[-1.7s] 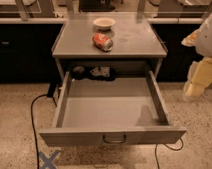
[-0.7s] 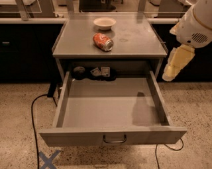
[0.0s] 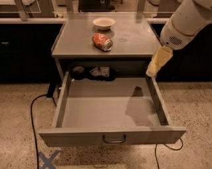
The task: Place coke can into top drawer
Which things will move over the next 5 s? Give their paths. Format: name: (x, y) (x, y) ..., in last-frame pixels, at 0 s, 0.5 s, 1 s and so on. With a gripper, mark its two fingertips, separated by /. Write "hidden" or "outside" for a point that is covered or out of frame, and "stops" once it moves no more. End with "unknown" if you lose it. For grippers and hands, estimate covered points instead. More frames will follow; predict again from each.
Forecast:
yellow-fingered robot gripper: (150, 75)/(149, 71) (148, 74)/(148, 70) (135, 70)/(135, 65) (119, 61)/(119, 57) (112, 55)/(112, 52) (108, 52)/(109, 49) (102, 50)/(103, 47) (96, 49)/(98, 45) (94, 47)/(95, 43) (92, 46)/(94, 42) (90, 45)/(94, 41)

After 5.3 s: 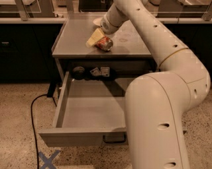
red coke can: (103, 42) (103, 42) (103, 42) (102, 42) (100, 42) (95, 43) (94, 43) (95, 44) (95, 47) (99, 54) (100, 64)
yellow-fingered robot gripper: (88, 46)/(93, 41) (87, 48)/(93, 41) (86, 49)/(93, 41) (86, 50)/(93, 42) (87, 51)/(93, 43) (89, 50)/(93, 44) (90, 49)/(93, 44) (93, 50)/(94, 45) (95, 53)/(94, 47) (99, 60)/(98, 53) (100, 70)/(99, 63)

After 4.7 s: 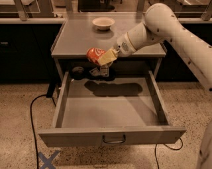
red coke can: (99, 57) (100, 68) (100, 71) (99, 72) (98, 79) (99, 85) (100, 91) (101, 97) (103, 102) (103, 104) (104, 106)
yellow-fingered robot gripper: (100, 63)/(98, 56) (100, 73)/(99, 66) (99, 77)/(99, 70) (98, 79)/(98, 71) (96, 85)/(97, 77) (98, 92)/(98, 84) (99, 97)/(99, 90) (99, 102)/(100, 95) (101, 107)/(102, 101) (102, 110)/(103, 103) (102, 112)/(103, 105)

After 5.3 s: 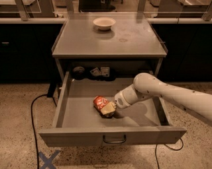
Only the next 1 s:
yellow-fingered robot gripper: (102, 113)/(103, 105) (101, 114)/(103, 104) (97, 116)/(103, 103)

